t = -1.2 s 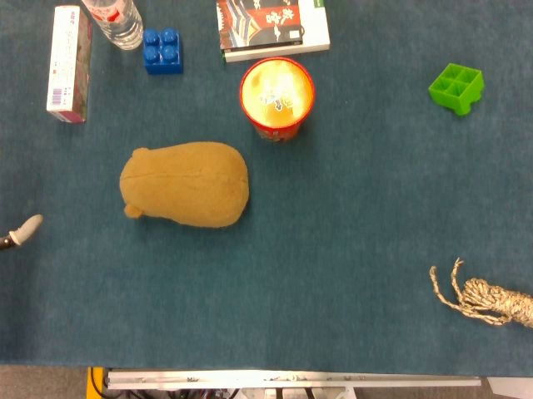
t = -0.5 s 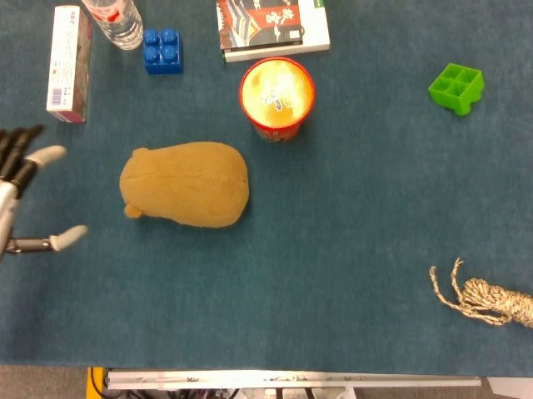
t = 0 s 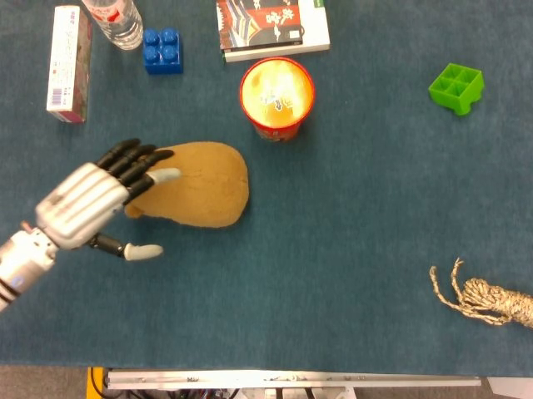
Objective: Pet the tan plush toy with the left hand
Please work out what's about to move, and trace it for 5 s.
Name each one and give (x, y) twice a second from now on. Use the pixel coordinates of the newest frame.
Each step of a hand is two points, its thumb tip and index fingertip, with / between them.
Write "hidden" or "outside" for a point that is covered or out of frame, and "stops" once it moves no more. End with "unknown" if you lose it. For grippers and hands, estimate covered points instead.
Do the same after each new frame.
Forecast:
tan plush toy: (186, 184) (186, 184) (186, 184) (186, 185) (179, 187) (182, 185) (179, 178) (174, 168) (186, 184) (186, 184) (182, 175)
five-fingered robot hand: (162, 249)/(180, 173) (210, 244)/(235, 175) (238, 233)/(260, 170) (237, 244)/(259, 183) (227, 251)/(250, 185) (241, 257)/(266, 191) (237, 244)/(258, 179) (229, 223)/(244, 155) (232, 232)/(249, 165) (241, 262)/(264, 193) (243, 242)/(259, 175)

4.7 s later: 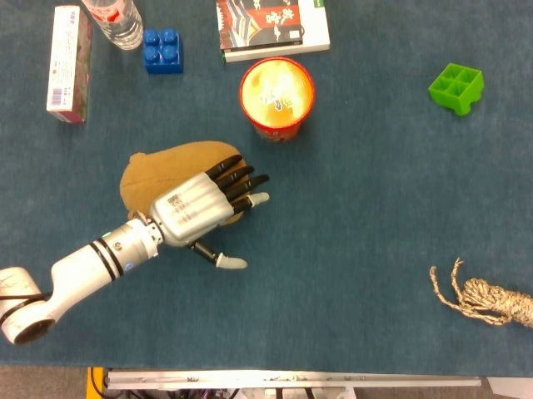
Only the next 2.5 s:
tan plush toy: (186, 184) (179, 169) (181, 180) (176, 171) (183, 181) (183, 181)
five-fingered robot hand: (246, 264)/(268, 196) (241, 227)/(253, 161) (241, 254)/(257, 188) (235, 233)/(246, 165) (186, 211)/(192, 133) (64, 185)/(37, 111)

